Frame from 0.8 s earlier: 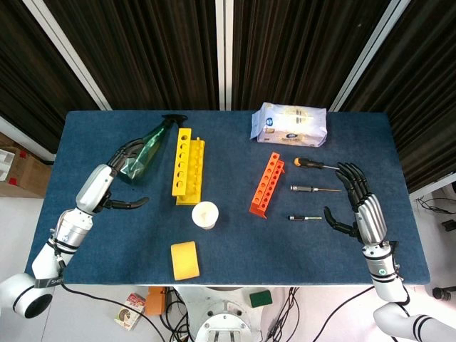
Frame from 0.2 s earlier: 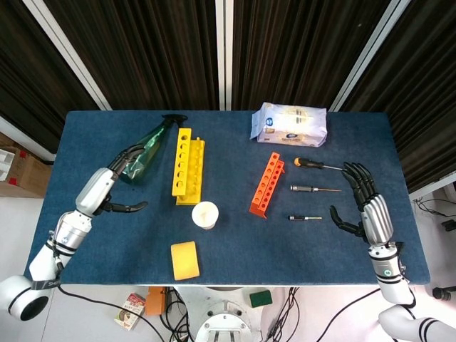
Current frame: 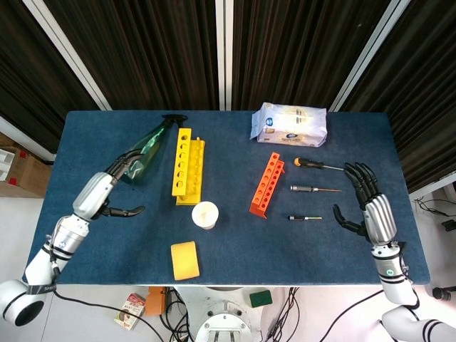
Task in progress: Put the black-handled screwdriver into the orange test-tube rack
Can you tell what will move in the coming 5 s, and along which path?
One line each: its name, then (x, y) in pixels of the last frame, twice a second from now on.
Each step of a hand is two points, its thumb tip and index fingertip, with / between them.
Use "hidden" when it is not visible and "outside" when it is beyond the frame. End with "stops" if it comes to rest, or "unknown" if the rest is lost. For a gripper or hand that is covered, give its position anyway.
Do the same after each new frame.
black-handled screwdriver with silver cap: (312, 189) (312, 189) (312, 189) (312, 189) (312, 189) (312, 190) (312, 189) (307, 185) (287, 179) (274, 173) (267, 170)
left robot hand: (145, 207)/(143, 153) (115, 213)/(111, 164) (97, 217)/(91, 171) (94, 217)/(88, 171) (92, 216)/(84, 170) (91, 216)/(83, 170) (92, 216)/(84, 171) stops
right robot hand: (335, 204)/(344, 170) (345, 202)/(346, 174) (337, 200)/(332, 176) (310, 196)/(306, 176) (301, 193)/(299, 177) (299, 192)/(298, 179) (300, 191)/(299, 180) (298, 187)/(298, 179) (280, 179)/(280, 171) (271, 171)/(271, 161) (264, 167)/(264, 158)

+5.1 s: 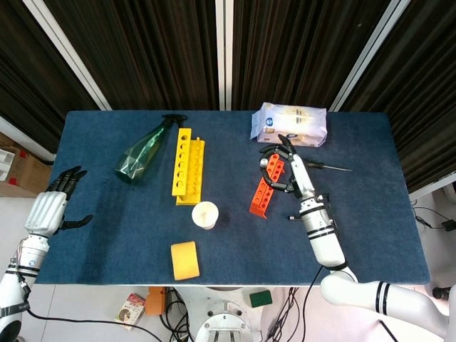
right robot hand: (263, 167)/(263, 157) (264, 167)/(265, 158) (267, 167)/(267, 158) (268, 167)/(269, 158) (271, 166)/(272, 156) (272, 167)/(272, 157) (269, 170)/(270, 160) (267, 172)/(268, 162) (266, 173)/(267, 163) (268, 174)/(270, 157) (269, 177)/(274, 148)

